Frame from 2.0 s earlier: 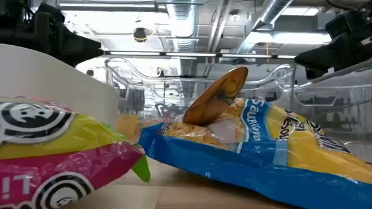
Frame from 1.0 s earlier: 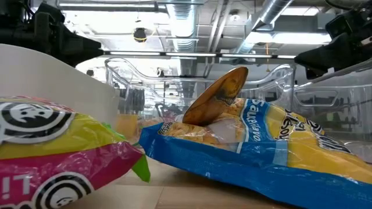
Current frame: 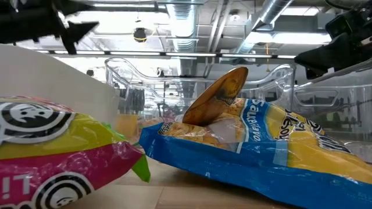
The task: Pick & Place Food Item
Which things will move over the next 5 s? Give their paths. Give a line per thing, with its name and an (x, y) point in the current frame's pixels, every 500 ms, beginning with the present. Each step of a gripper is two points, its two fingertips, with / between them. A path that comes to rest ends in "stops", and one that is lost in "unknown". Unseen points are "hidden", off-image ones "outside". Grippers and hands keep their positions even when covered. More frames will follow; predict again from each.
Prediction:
right gripper: (294, 60)/(295, 58) (292, 51)/(293, 49) outside outside outside outside outside outside outside (225, 18)/(229, 19) (217, 61)/(226, 62)

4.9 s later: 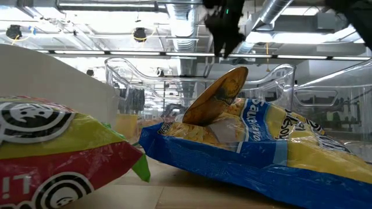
right gripper: (217, 57)/(225, 59) (216, 73)/(228, 74) (217, 80)/(231, 80) (218, 82)/(231, 82) (218, 86)/(230, 87) (218, 90)/(228, 91) (219, 93)/(227, 94) (219, 94)/(227, 95) (220, 95)/(227, 95) (222, 89)/(229, 90) (231, 64)/(238, 65)

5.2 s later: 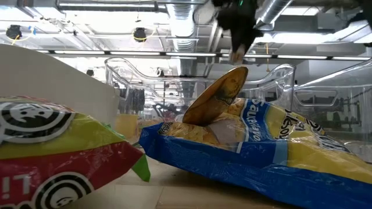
small brown spice jar: (237, 55) (277, 12) (317, 3) hidden hidden (367, 42) hidden hidden hidden hidden hidden
right gripper: (234, 53)/(242, 55) (246, 17)/(257, 20) outside outside outside outside outside outside outside outside outside

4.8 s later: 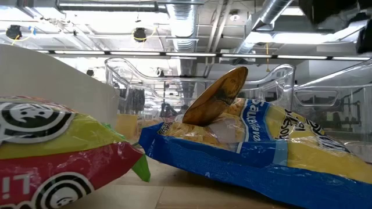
right gripper: outside outside outside (238, 52)/(255, 64) (224, 77)/(244, 82) (220, 92)/(242, 94) (220, 92)/(242, 94) (223, 99)/(239, 100) (223, 100)/(238, 102) (223, 105)/(238, 107) (223, 106)/(238, 107)

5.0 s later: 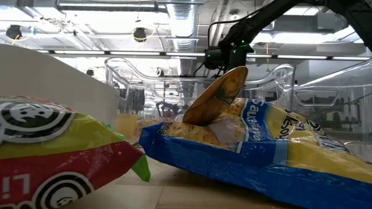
red-labelled spice container: hidden hidden hidden hidden hidden hidden (253, 43) (285, 33) (317, 24) (346, 20) (360, 39)
right gripper: (223, 106)/(238, 107) (223, 106)/(237, 107) (224, 106)/(237, 107) (224, 99)/(238, 101) (226, 87)/(241, 90) (236, 55)/(252, 60) (245, 30)/(260, 36) outside outside outside outside

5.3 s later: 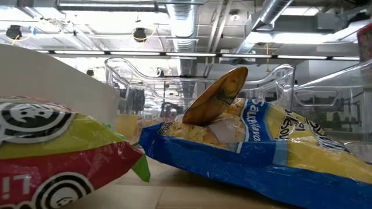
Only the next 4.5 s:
red-labelled spice container: (369, 51) (370, 81) hidden hidden hidden hidden hidden hidden hidden hidden

